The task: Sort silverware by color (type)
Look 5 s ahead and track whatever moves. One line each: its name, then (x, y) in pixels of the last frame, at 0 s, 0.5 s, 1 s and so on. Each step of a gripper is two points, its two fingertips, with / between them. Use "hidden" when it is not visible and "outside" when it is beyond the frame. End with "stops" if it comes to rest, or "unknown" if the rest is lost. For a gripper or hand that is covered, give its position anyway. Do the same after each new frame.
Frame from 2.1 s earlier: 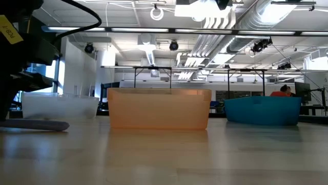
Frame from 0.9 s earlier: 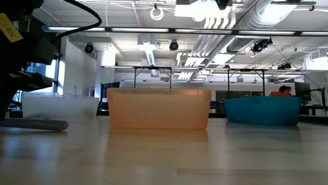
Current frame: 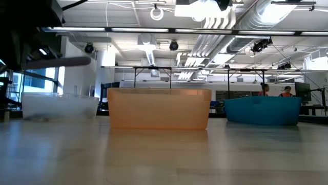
gray-handled metal spoon: (35, 65) (38, 3) hidden hidden hidden hidden hidden hidden hidden hidden (165, 27)
robot's left gripper: (20, 56)/(20, 55) outside outside outside outside outside outside outside outside outside (161, 26)/(161, 26)

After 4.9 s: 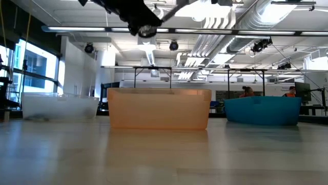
gray-handled metal spoon: (164, 18) (169, 63) (160, 92) (154, 115) (155, 119) (155, 121) stops
robot's left gripper: (160, 16)/(160, 16) (161, 58)/(161, 58) (148, 83)/(148, 83) (144, 106)/(144, 106) (146, 107)/(146, 107) (146, 108)/(145, 107) (147, 108)/(144, 107) (154, 68)/(152, 65) outside outside outside

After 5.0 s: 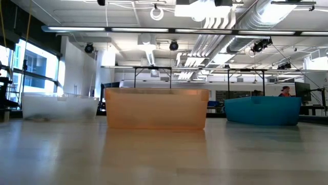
robot's right gripper: outside outside outside outside outside outside outside outside outside outside (241, 11)/(246, 24)

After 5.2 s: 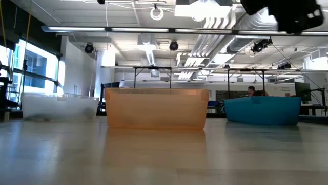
gray-handled metal spoon: hidden hidden hidden hidden hidden hidden hidden hidden hidden (303, 72) (210, 25)
robot's right gripper: (264, 17)/(272, 31) outside outside outside outside outside outside outside outside outside (200, 29)/(200, 29)

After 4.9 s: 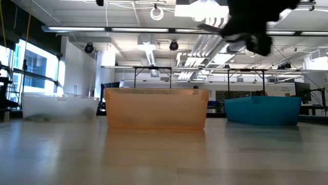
gray-handled metal spoon: (221, 33) (185, 6) (180, 2) (180, 2) (177, 2) (164, 10) (156, 45) (164, 94) (169, 114) (169, 115) (169, 117)
robot's right gripper: (217, 37)/(217, 37) (180, 6)/(180, 6) outside outside outside (162, 8)/(162, 8) (153, 51)/(153, 51) (166, 97)/(166, 97) (168, 113)/(168, 113) stops

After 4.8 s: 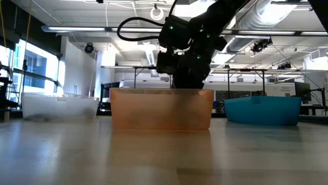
robot's right gripper: (168, 113)/(168, 113) (169, 112)/(169, 114) (169, 104)/(169, 109) (173, 34)/(173, 43) outside outside outside stops

